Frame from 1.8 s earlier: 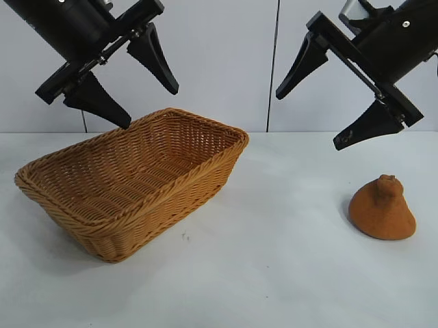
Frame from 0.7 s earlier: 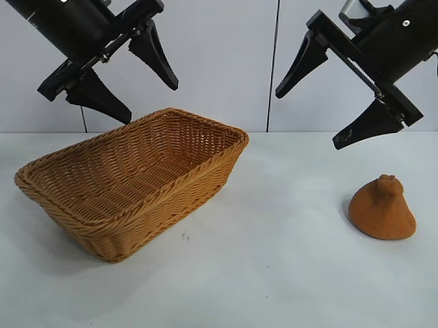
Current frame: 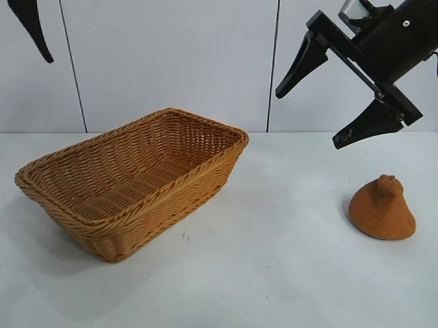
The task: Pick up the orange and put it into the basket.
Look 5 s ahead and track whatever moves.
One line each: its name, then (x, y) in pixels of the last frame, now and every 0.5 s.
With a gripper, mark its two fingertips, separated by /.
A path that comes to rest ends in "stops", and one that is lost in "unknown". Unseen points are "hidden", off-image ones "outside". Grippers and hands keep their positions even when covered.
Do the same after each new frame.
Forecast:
woven wicker basket: (131, 182) (132, 184) (132, 185) (148, 168) (175, 168) (189, 183) (191, 192) stops
robot's left gripper: outside/(38, 75) (10, 202)/(52, 175) (36, 266)/(72, 242) (66, 218)/(72, 214) (82, 173)/(88, 171) (103, 197)/(109, 196) (93, 209)/(125, 201) (75, 134)/(115, 128) (21, 65)/(61, 63) outside outside

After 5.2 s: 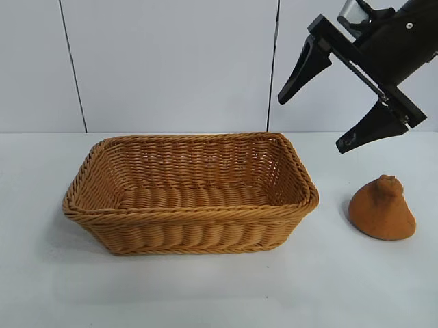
soft orange fruit: (382, 209) (382, 209) (382, 209) (382, 209) (381, 189) (380, 157) (380, 119) (314, 84) (206, 102) (195, 184) (192, 192)
robot's right gripper: (291, 124)/(328, 153) (291, 125)/(328, 155) (325, 94)/(367, 111) (389, 118)/(437, 125) (371, 200)/(417, 206) (389, 213)/(390, 213) (384, 123)/(386, 123) (360, 75)/(362, 75) (211, 105)/(213, 106) (200, 189)/(202, 189) (193, 144)/(233, 141)

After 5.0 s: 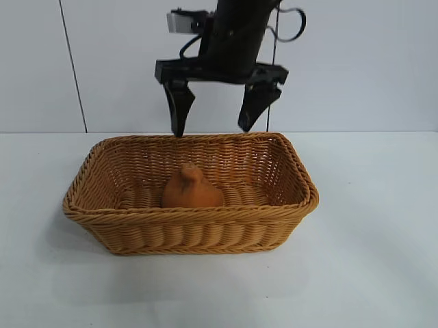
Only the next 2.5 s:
robot's right gripper: (193, 144)/(233, 141) (242, 80)/(282, 77) (373, 71)/(416, 71) (421, 102)/outside outside outside

